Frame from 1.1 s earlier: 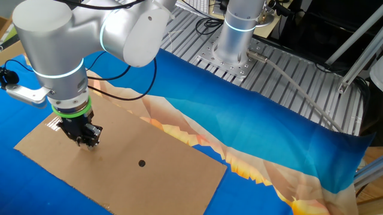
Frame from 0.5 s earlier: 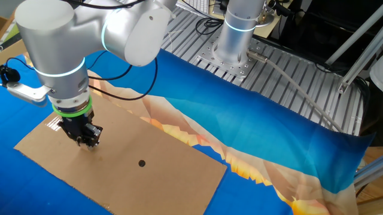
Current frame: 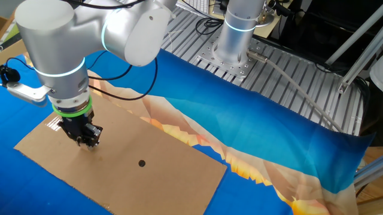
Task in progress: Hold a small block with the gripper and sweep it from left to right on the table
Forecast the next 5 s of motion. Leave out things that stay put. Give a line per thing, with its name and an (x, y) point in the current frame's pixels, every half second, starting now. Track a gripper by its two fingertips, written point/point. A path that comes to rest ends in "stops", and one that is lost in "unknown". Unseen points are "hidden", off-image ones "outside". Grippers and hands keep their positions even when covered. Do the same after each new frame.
small wooden block: (89, 146) (95, 150) (99, 153) (102, 154) (106, 154) (110, 154) (114, 155) (121, 155) (126, 155) stops
gripper: (87, 156)/(79, 153) (89, 157)/(82, 154) (94, 159)/(87, 155) (99, 161)/(92, 157) (103, 162)/(95, 158) (105, 163)/(98, 159) (108, 163)/(101, 159) (118, 165)/(111, 160) (123, 165)/(116, 160) (123, 167)/(116, 160) (128, 172)/(112, 156)

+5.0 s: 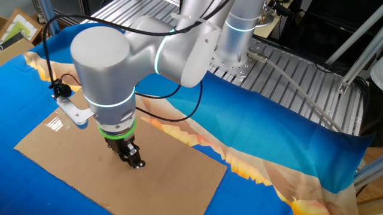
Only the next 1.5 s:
gripper: (130, 171)/(111, 152) (131, 166)/(110, 144) (129, 158)/(113, 140) (127, 146)/(112, 126)

